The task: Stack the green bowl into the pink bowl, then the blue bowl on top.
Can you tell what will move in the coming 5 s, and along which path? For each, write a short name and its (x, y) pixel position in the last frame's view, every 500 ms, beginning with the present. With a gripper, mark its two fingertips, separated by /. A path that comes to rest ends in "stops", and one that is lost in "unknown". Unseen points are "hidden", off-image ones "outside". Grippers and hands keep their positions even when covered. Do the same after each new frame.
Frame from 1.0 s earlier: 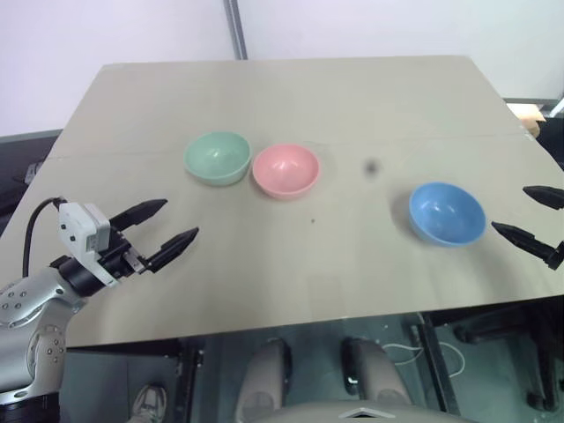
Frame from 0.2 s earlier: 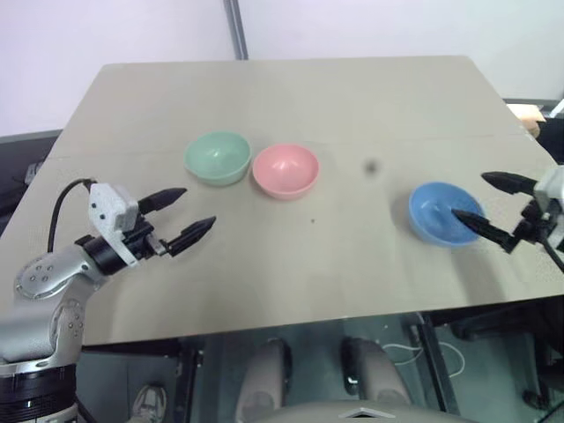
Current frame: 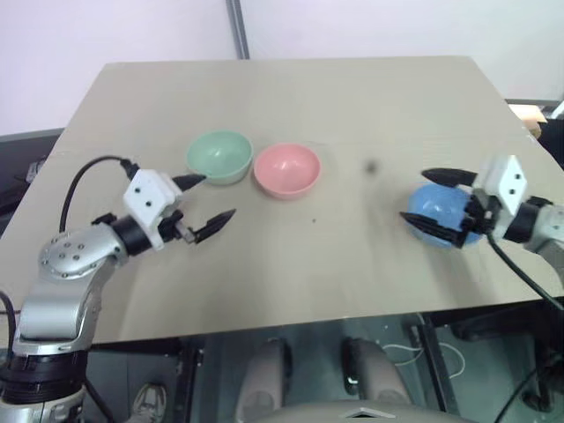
pink bowl: (286, 171) (293, 170) (296, 163) (323, 204) (327, 208) (326, 209) (326, 209) (327, 209) (328, 208) (329, 204) (330, 203)
green bowl: (219, 157) (227, 155) (227, 155) (228, 155) (227, 154) (229, 154) (250, 151) (302, 171) (331, 202) (329, 198) (330, 197)
blue bowl: (447, 214) (454, 216) (454, 216) (454, 216) (452, 216) (455, 217) (455, 217) (455, 217) (452, 216) (446, 213) (432, 203)
left gripper: (207, 176)/(236, 209) (264, 153)/(267, 191) (285, 179)/(283, 186) (310, 209)/(307, 217) (323, 196)/(308, 235) (220, 147)/(224, 182) (243, 165)/(243, 173) (290, 178)/(283, 194) (305, 188)/(295, 220) (265, 168)/(272, 211) (247, 185)/(256, 228)
right gripper: (421, 173)/(399, 212) (413, 176)/(393, 219) (439, 189)/(412, 232) (441, 186)/(412, 226) (436, 183)/(407, 225) (428, 179)/(403, 220) (427, 179)/(402, 221) (431, 183)/(405, 225) (435, 196)/(409, 235) (435, 221)/(415, 254) (416, 223)/(406, 234)

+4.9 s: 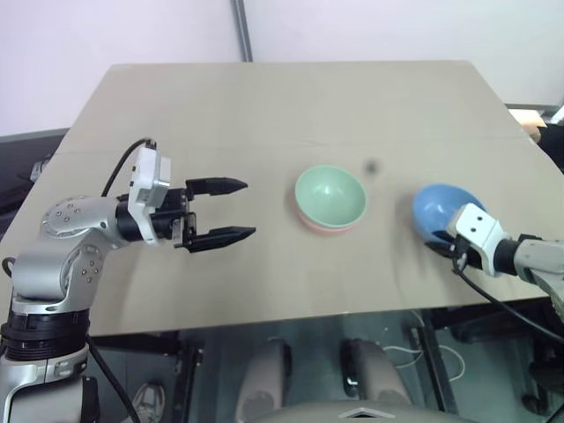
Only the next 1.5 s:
blue bowl: (450, 215) (359, 157) (331, 190) (331, 190)
left gripper: (248, 185)/(256, 229) (241, 182)/(256, 224) (235, 183)/(254, 221) (224, 202)/(248, 237)
right gripper: (432, 233)/(424, 243) (351, 183)/(335, 197) (318, 188)/(310, 227) (414, 194)/(395, 231)

